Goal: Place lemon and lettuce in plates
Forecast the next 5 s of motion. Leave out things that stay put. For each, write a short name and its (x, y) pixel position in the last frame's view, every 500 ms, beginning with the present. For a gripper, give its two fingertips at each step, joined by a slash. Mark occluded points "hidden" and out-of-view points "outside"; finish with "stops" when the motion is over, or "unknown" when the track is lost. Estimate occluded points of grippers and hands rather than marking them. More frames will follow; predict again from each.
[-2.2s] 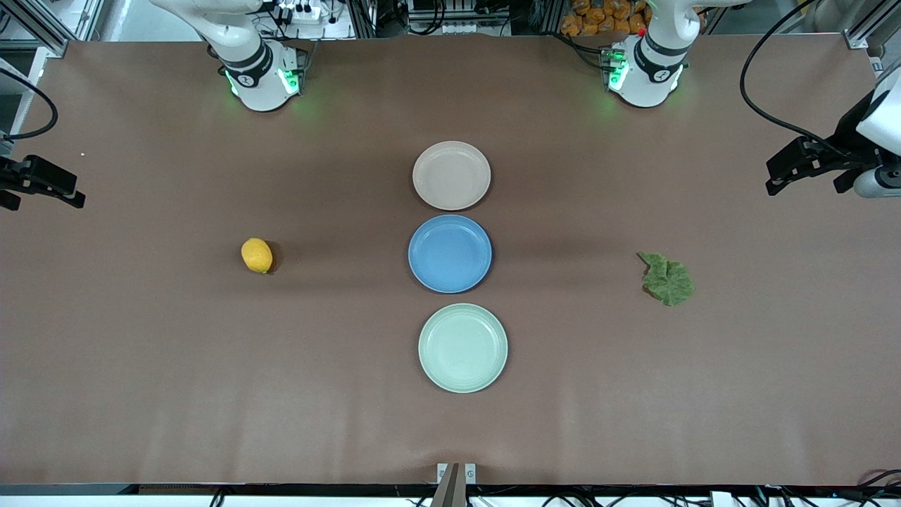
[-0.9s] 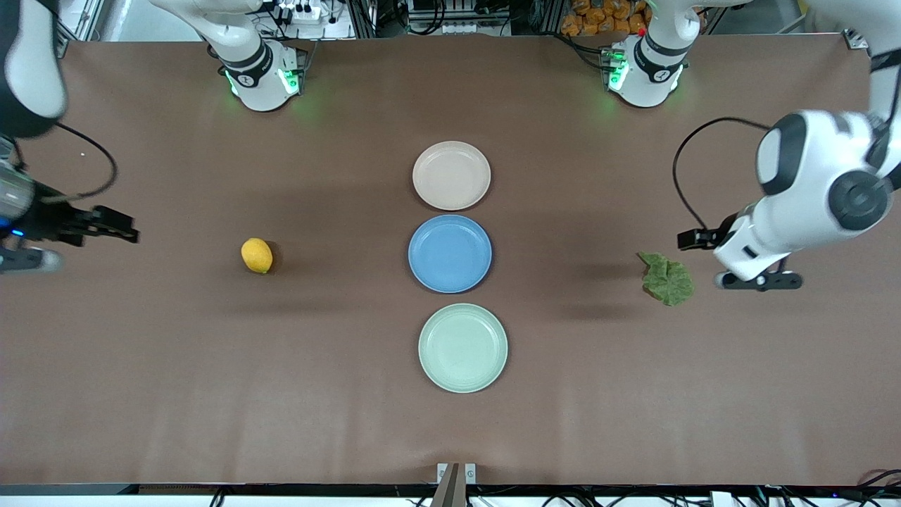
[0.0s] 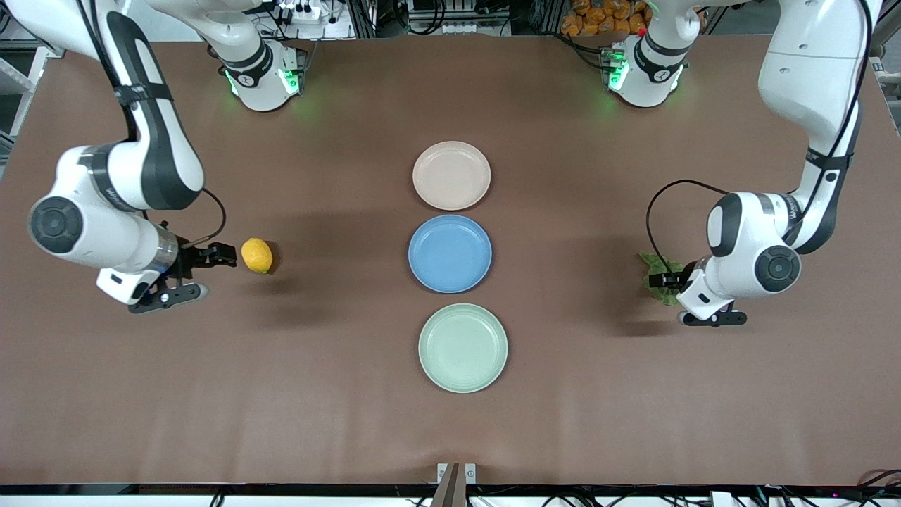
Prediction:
yellow lemon: (256, 255) (256, 255) (257, 256) (257, 256) (258, 256) (267, 252) (318, 231) (398, 198) (441, 175) stops
green lettuce leaf: (666, 279) (666, 279) (667, 282) (667, 286) (648, 297) (604, 312) (548, 329) (492, 348) (481, 347) stops
robot's left gripper: (655, 284)/(692, 282) (656, 279)/(679, 278) (660, 278)/(669, 277) (664, 282)/(665, 282) (651, 296)/(652, 296) (603, 305)/(604, 305) (552, 329)/(553, 329) (491, 344)/(492, 344) (474, 343)/(487, 343) (474, 347)/(509, 345) (538, 325)/(583, 321)
robot's right gripper: (192, 274)/(232, 263) (215, 264)/(251, 253) (224, 261)/(259, 250) (234, 259)/(267, 248) (241, 257)/(263, 250) (243, 251)/(266, 244) (310, 228)/(334, 224) (388, 194)/(412, 195) (430, 169)/(453, 172) (430, 173)/(455, 177) (424, 177)/(460, 180)

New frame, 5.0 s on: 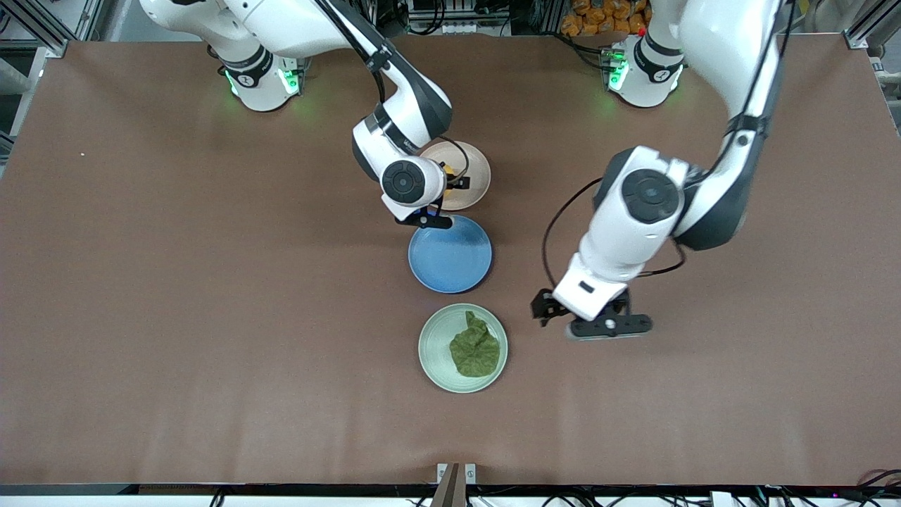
robot's left gripper: (542, 324)/(587, 320) (654, 278)/(709, 276) (707, 227)/(767, 223) (757, 183)/(820, 177) (761, 178)/(822, 171) stops
robot's right gripper: (423, 177)/(459, 181) (360, 233)/(401, 230) (274, 256)/(322, 256) (166, 237)/(223, 231) (98, 179)/(161, 175) (81, 175)/(144, 173) (90, 181)/(151, 179) (89, 183)/(149, 183) stops

